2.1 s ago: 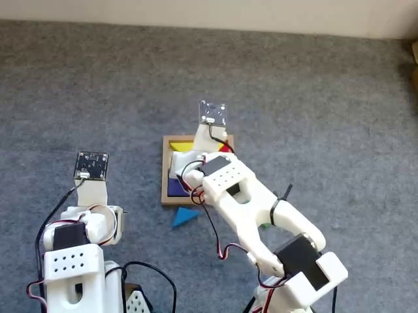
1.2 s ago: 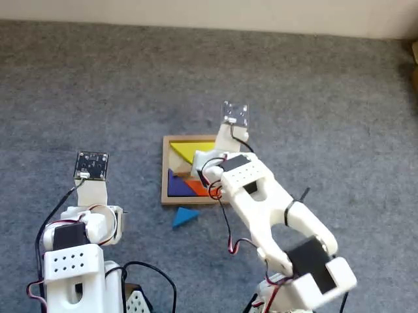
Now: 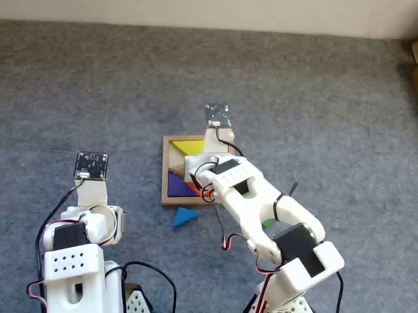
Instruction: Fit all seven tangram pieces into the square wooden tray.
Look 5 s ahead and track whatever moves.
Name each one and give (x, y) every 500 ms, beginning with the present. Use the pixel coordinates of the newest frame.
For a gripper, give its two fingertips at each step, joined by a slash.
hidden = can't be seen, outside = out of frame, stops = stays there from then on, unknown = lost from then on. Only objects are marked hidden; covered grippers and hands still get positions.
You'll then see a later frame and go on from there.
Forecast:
small tan triangle: (182, 171) hidden hidden hidden hidden hidden hidden hidden hidden (202, 176) (202, 176)
right gripper: (205, 177)/(212, 178) (199, 173)/(206, 173) (189, 179)/(196, 178) (188, 179)/(195, 178) (192, 176)/(199, 175) (195, 177)/(202, 176) (200, 174)/(207, 173) (209, 176)/(218, 173) (228, 193)/(242, 186) (248, 211)/(266, 200) (256, 222)/(276, 208)

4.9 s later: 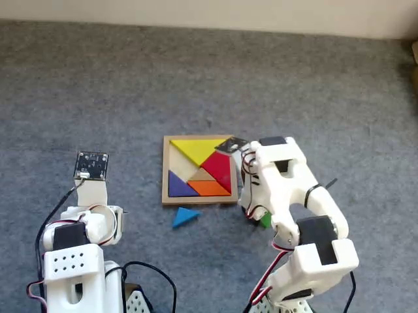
green square piece: (264, 219) (268, 215) hidden hidden (195, 151) hidden hidden hidden hidden hidden hidden
right gripper: (255, 222)/(276, 208) (259, 220)/(278, 209) (259, 207)/(277, 195) (237, 182)/(255, 168) (189, 159)/(206, 145) (187, 173)/(204, 160) (184, 172)/(200, 159) (181, 171)/(197, 158) (178, 174)/(193, 160) (178, 174)/(195, 158) (180, 166)/(196, 153)

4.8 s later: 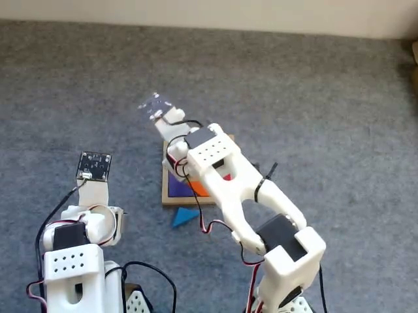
right gripper: (179, 164)/(195, 151) (182, 168)/(197, 156) (187, 166)/(200, 156) (190, 163)/(202, 155) (191, 160)/(200, 155) (188, 169)/(196, 164) (188, 174)/(195, 169) (193, 177)/(201, 172) (201, 194)/(210, 188) (191, 212)/(204, 202) (184, 222)/(199, 210)

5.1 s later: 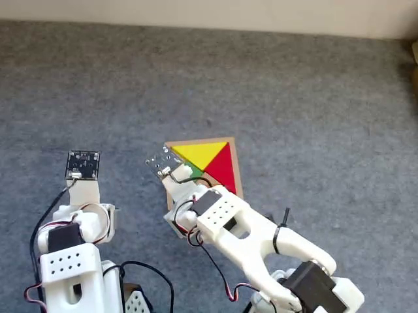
green square piece: (189, 173) (189, 173) (189, 173) (189, 173) (195, 170) stops
left gripper: (97, 220)/(104, 220) (97, 220)/(104, 220) (97, 220)/(104, 220) (97, 220)/(104, 220) (97, 220)/(104, 220) (97, 220)/(104, 220) (97, 220)/(104, 220) (92, 221)/(99, 221) (88, 221)/(94, 220) stops
right gripper: (184, 224)/(199, 212) (188, 228)/(202, 215) (186, 221)/(201, 209) (179, 226)/(194, 213) (178, 215)/(191, 204) (185, 217)/(199, 206) (193, 220)/(206, 208) (196, 224)/(210, 211) (193, 236)/(206, 221) (190, 247)/(203, 230) (190, 247)/(203, 231)

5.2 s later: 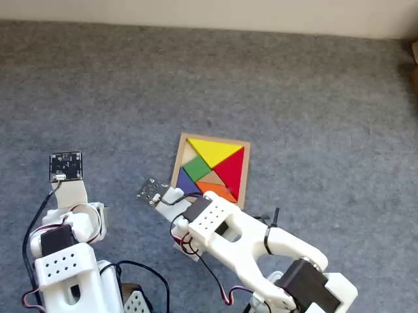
small blue triangle: hidden hidden hidden (197, 220) hidden hidden hidden hidden (189, 152) stops
left gripper: (88, 220)/(94, 220) (88, 220)/(94, 220) (88, 220)/(94, 220) (88, 220)/(94, 220) (88, 220)/(94, 220) (88, 220)/(94, 220) (88, 220)/(94, 220) (88, 220)/(95, 220) (88, 220)/(95, 220) (90, 217)/(96, 217) (93, 211)/(99, 211)
right gripper: (191, 246)/(203, 231) (195, 241)/(204, 229) (193, 237)/(203, 225) (188, 212)/(199, 203) (186, 176)/(199, 174) (185, 154)/(199, 156) (185, 153)/(199, 155) (185, 152)/(199, 155) (200, 154)/(217, 155) (222, 160)/(240, 160) (240, 167)/(261, 168)

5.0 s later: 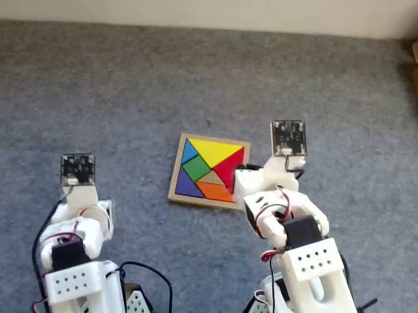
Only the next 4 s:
left gripper: (93, 211)/(99, 211) (97, 213)/(104, 213) (106, 217)/(112, 218) (116, 218)/(122, 220) (121, 221)/(127, 223) (118, 224)/(124, 226) (114, 223)/(120, 225) stops
right gripper: (240, 167)/(261, 168) (248, 186)/(258, 185) (251, 200)/(260, 199) (257, 210)/(265, 211) (262, 217)/(270, 218) (263, 220)/(270, 221) stops

